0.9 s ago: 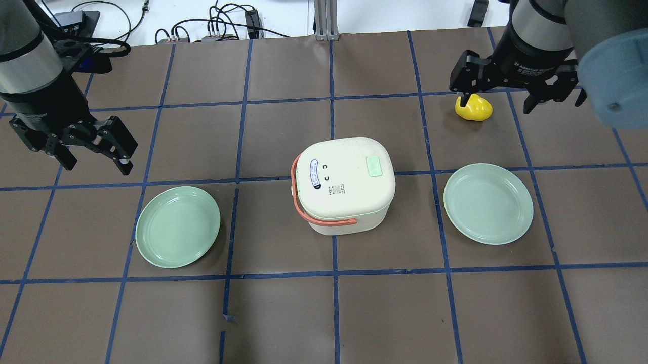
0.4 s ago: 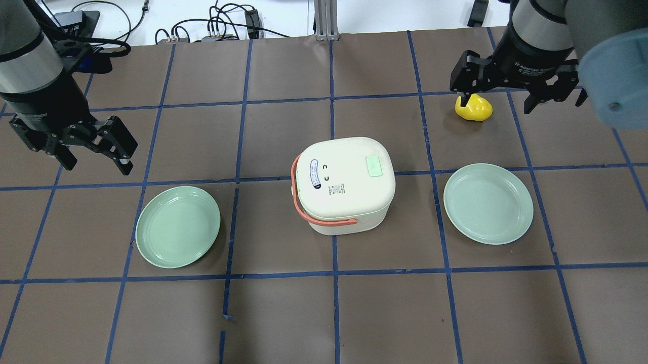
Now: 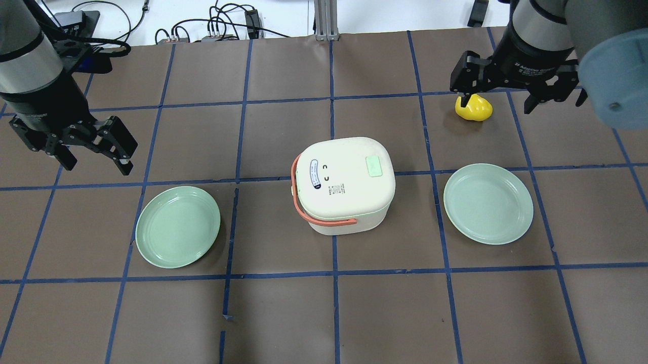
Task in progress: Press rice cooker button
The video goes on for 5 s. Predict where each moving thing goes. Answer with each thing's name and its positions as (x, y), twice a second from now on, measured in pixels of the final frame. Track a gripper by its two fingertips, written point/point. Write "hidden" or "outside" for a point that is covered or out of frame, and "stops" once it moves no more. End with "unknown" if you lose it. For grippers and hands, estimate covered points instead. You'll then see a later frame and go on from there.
white rice cooker lid: (345, 178) (345, 178) (345, 178) (345, 178) (345, 178) (345, 178) (345, 178) (345, 178) (345, 178) (345, 178) (333, 167)
robot's right gripper: (467, 101)/(525, 108) (466, 104)/(524, 111) (465, 111)/(523, 117) (454, 113)/(509, 120) (395, 138)/(438, 144) (370, 156)/(373, 156) (378, 160)/(378, 160) (377, 169)/(378, 169) (377, 172)/(377, 172) (378, 170)/(378, 170) (386, 135)/(402, 136)

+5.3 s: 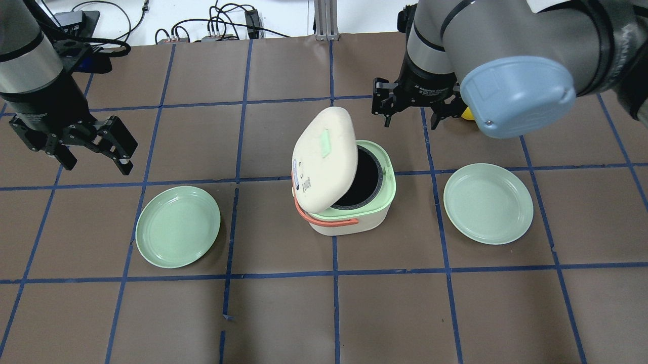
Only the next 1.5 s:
white rice cooker lid: (324, 160) (303, 160) stops
robot's right gripper: (391, 122)/(430, 125) (426, 113)/(479, 118) stops

